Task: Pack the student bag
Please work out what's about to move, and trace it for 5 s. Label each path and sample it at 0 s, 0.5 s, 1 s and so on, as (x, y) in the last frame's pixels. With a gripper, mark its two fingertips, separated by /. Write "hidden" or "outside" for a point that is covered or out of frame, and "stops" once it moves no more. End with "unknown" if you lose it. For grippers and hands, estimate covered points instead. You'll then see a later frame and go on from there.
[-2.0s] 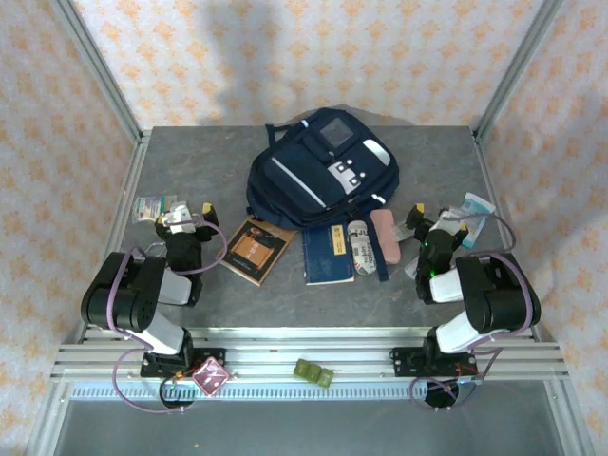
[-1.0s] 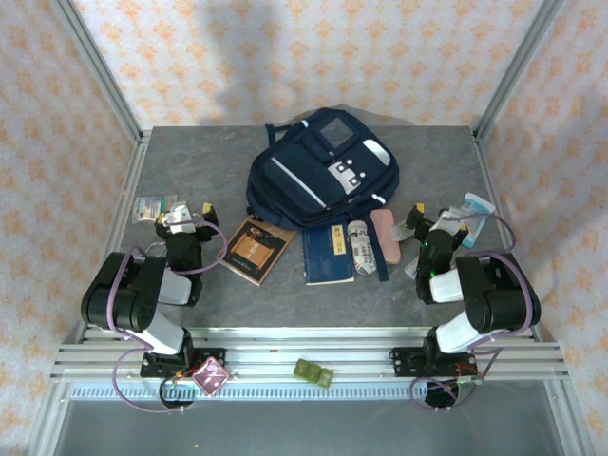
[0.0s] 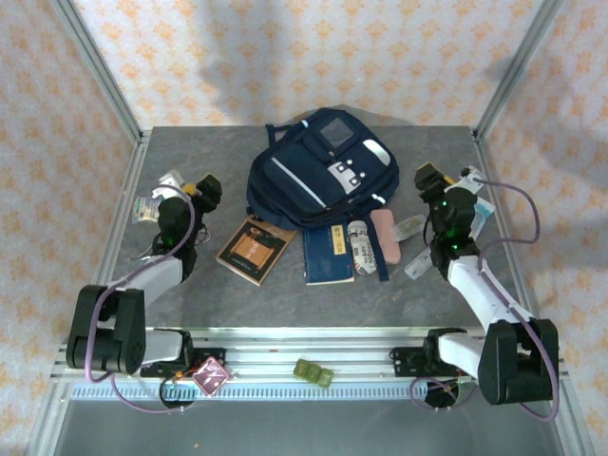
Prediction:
navy blue backpack: (323, 171) (323, 171) (323, 171) (326, 169) (337, 161) (335, 170) (332, 172) stops
left gripper: (185, 186)/(211, 176) (276, 203)/(285, 195) (301, 223)/(304, 219) (297, 213)/(299, 209) (291, 193)/(292, 188) (312, 216)/(321, 213) (325, 210)/(339, 209) (325, 206)/(332, 203) (308, 215)/(311, 212) (290, 224)/(292, 220) (290, 228)/(293, 224)
right gripper: (421, 167)/(452, 180) (383, 177)/(382, 193) (382, 174)/(385, 185) (385, 175)/(387, 179) (385, 166)/(388, 170) (386, 167)/(388, 170) (382, 168)/(383, 172) (380, 167)/(382, 171) (381, 169)/(382, 173) (390, 174)/(392, 178) (385, 178)/(389, 183)

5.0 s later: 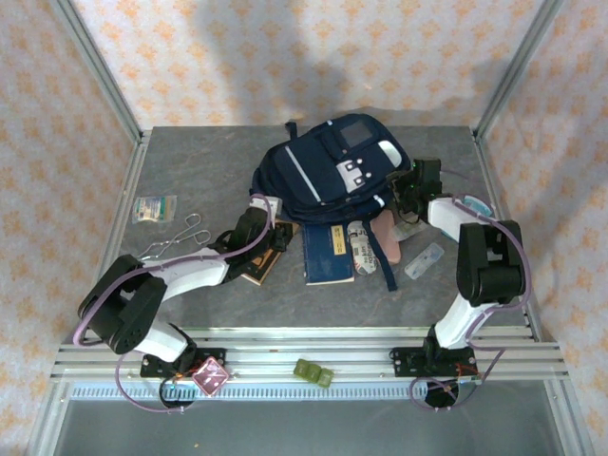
left gripper: (290, 228)/(293, 224) (300, 226)/(302, 222) (297, 224)/(299, 220) (293, 228)/(295, 224) (293, 224)/(295, 219) (295, 216)/(301, 213) (299, 200)/(304, 194) (295, 191)/(298, 186) (294, 190)/(295, 187) (293, 190)/(295, 185) (295, 195)/(300, 188)
right gripper: (388, 177)/(390, 181) (352, 192)/(363, 211) (327, 210)/(341, 232) (328, 205)/(335, 223) (330, 201)/(334, 209) (331, 191)/(334, 196) (329, 187)/(332, 191) (327, 190)/(329, 195) (324, 198)/(328, 206) (318, 199)/(324, 211) (317, 197)/(320, 202)

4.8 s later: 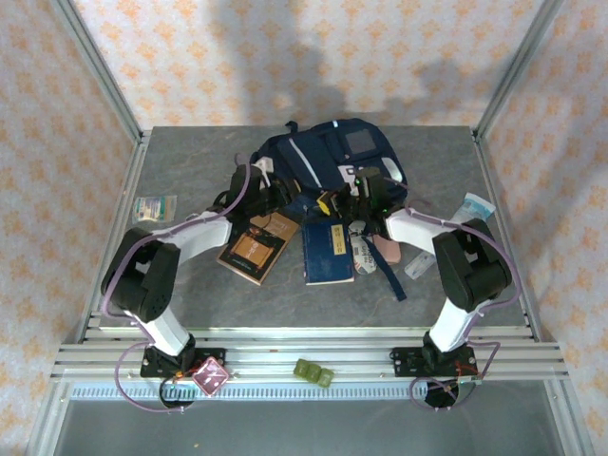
left gripper: (291, 189)/(296, 181) (303, 206)/(307, 201) (311, 215)/(315, 212) (306, 203)/(309, 200) (307, 200)/(310, 197) (299, 203)/(301, 199) (287, 205)/(289, 202) (292, 210)/(295, 207) (308, 210)/(313, 207) (306, 203)/(311, 200) (306, 204)/(310, 200)
right gripper: (317, 199)/(320, 204) (317, 192)/(320, 197) (316, 186)/(319, 191) (315, 184)/(318, 189) (314, 184)/(317, 188) (316, 185)/(319, 189) stops

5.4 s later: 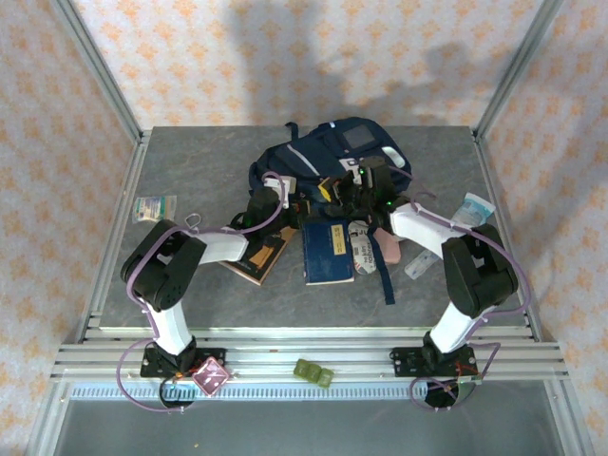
navy blue backpack: (330, 169) (331, 169) (331, 168) (335, 170) (338, 173) (339, 173) (339, 173) (339, 173) (339, 173) (341, 173) (347, 172)
left gripper: (306, 204)/(309, 200) (293, 204)/(296, 200) (280, 203)/(283, 200) (288, 211)/(291, 208) (301, 220)/(304, 218) (304, 221)/(307, 218) (311, 221)/(316, 220) (311, 220)/(315, 219) (302, 218)/(305, 216) (292, 210)/(295, 208) (288, 198)/(291, 194)
right gripper: (318, 185)/(321, 190) (320, 182)/(323, 187) (322, 178)/(325, 183) (327, 189)/(333, 198) (333, 203)/(343, 219) (323, 212)/(328, 221) (323, 213)/(326, 218) (323, 213)/(325, 218) (322, 211)/(325, 216) (327, 204)/(330, 209) (337, 200)/(340, 204)

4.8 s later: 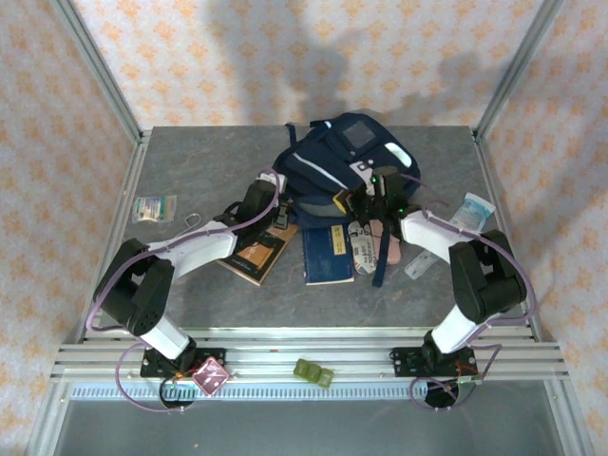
navy blue backpack: (345, 172) (349, 173) (353, 175) (351, 175) (335, 175) (312, 176) (303, 176) (298, 174) stops
left gripper: (289, 203)/(292, 201) (286, 190)/(290, 182) (294, 180)/(297, 169) (293, 187)/(296, 177) (279, 188)/(281, 183) (267, 207)/(269, 200) (267, 211)/(271, 201) (283, 216)/(288, 204) (303, 228)/(307, 217) (306, 233)/(311, 223) (302, 235)/(307, 227)
right gripper: (333, 198)/(336, 202) (343, 203)/(346, 208) (349, 213)/(352, 218) (345, 207)/(348, 212) (339, 198)/(343, 205) (330, 195)/(338, 208) (325, 192)/(331, 203) (324, 185)/(327, 190) (321, 182)/(324, 187) stops

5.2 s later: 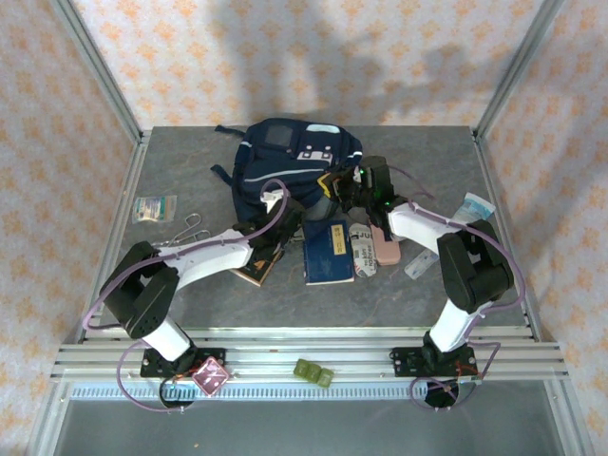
navy blue backpack: (295, 171) (295, 171) (306, 180) (301, 179) (296, 179) (297, 180) (297, 180) (298, 181) (301, 182) (303, 183) (308, 184)
left gripper: (301, 236)/(305, 228) (302, 238)/(305, 233) (272, 225)/(275, 220) (285, 227)/(288, 222) (310, 229)/(313, 224) (315, 228)/(318, 224) (313, 228)/(316, 224) (296, 224)/(299, 220) (276, 212)/(279, 209) (257, 201)/(259, 197) (238, 193)/(240, 189)
right gripper: (318, 179)/(321, 183) (318, 180)/(321, 185) (328, 183)/(331, 188) (329, 175)/(336, 186) (327, 181)/(337, 195) (323, 202)/(326, 207) (322, 200)/(325, 205) (323, 199)/(326, 204) (324, 195)/(327, 200) (325, 192)/(328, 196) (328, 184)/(331, 189)

